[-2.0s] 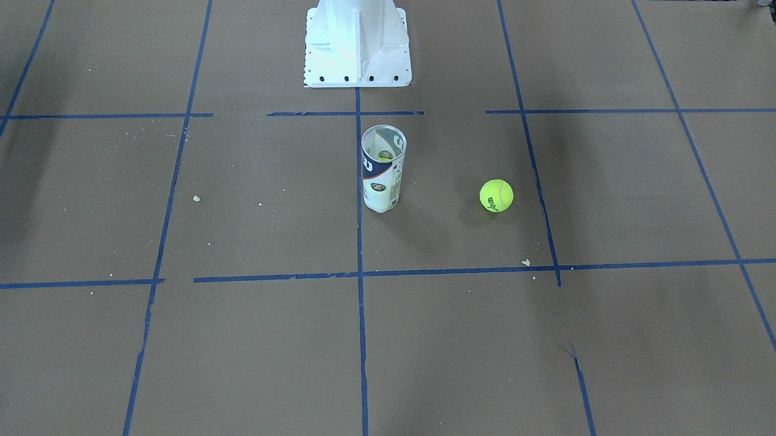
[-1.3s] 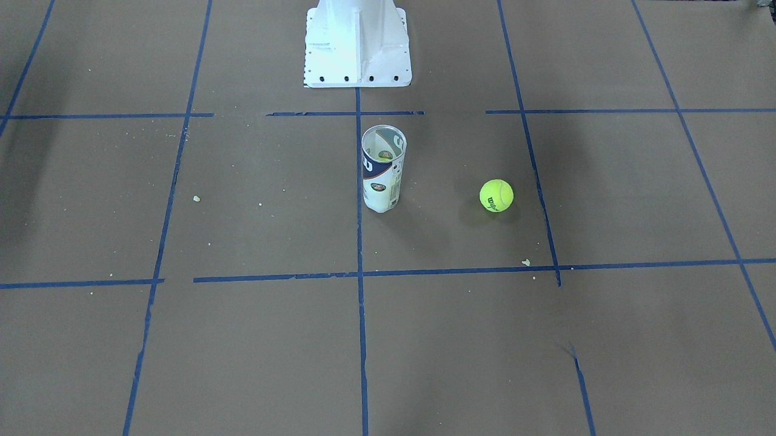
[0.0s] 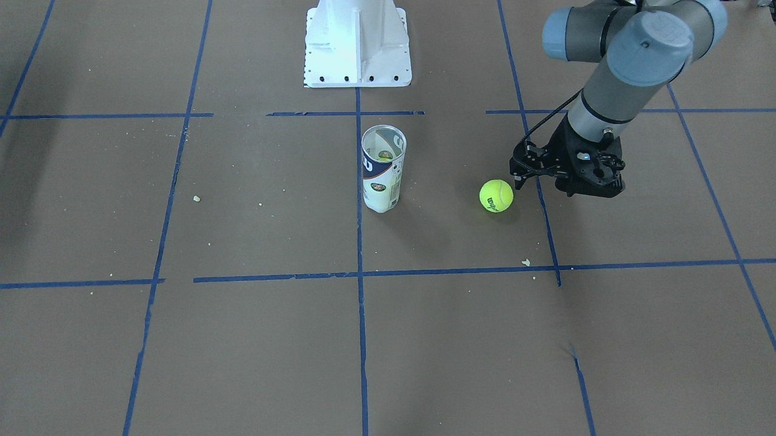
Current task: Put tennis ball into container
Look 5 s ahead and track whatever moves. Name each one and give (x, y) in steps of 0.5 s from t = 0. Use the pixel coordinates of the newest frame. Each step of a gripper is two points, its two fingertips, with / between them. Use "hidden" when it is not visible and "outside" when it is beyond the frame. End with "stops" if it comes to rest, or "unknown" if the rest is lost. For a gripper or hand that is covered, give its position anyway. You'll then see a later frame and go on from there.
yellow tennis ball: (496, 195) (496, 195) (496, 195) (496, 195) (493, 198) (496, 188) (509, 163) (522, 138) (468, 130) (409, 123) (390, 123)
robot's left gripper: (567, 195)/(520, 188) (534, 193)/(491, 191) (523, 197)/(483, 196) (515, 197)/(476, 196) (504, 199)/(468, 196) (502, 200)/(478, 198) (528, 190)/(502, 188) (532, 140)/(502, 139) (460, 113)/(429, 112) (402, 117)/(371, 118) (400, 124)/(369, 126)

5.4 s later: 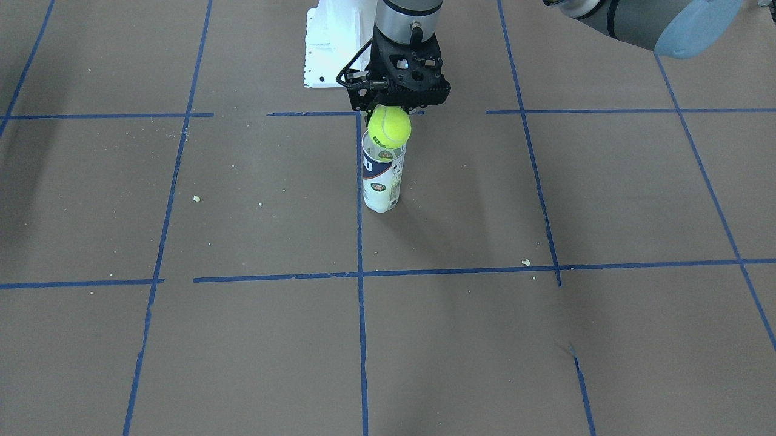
yellow tennis ball: (389, 126) (387, 138) (385, 150) stops
robot's left gripper: (399, 125)/(368, 126) (411, 125)/(364, 127) (414, 122)/(363, 122) (459, 129)/(405, 121) (612, 168)/(552, 156) outside/(758, 156) outside outside outside outside outside

